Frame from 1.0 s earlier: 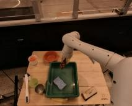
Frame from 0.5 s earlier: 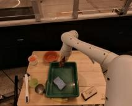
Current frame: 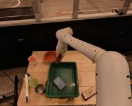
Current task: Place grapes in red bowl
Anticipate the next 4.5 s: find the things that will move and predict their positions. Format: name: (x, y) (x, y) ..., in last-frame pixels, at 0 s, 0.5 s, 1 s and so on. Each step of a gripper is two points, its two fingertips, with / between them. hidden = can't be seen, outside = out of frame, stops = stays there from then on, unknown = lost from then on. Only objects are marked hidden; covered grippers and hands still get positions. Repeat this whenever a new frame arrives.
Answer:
bunch of dark grapes: (59, 59) (55, 57) (54, 56) (52, 55) (51, 55) (50, 55) (51, 55) (51, 56) (52, 57) (52, 57)
robot's right gripper: (59, 58)/(59, 58) (56, 55)/(55, 55) (54, 54)/(53, 54) (53, 54)/(52, 54) (52, 54)/(52, 54) (53, 54)/(50, 53) (57, 56)/(46, 51) (57, 56)/(45, 51) stops

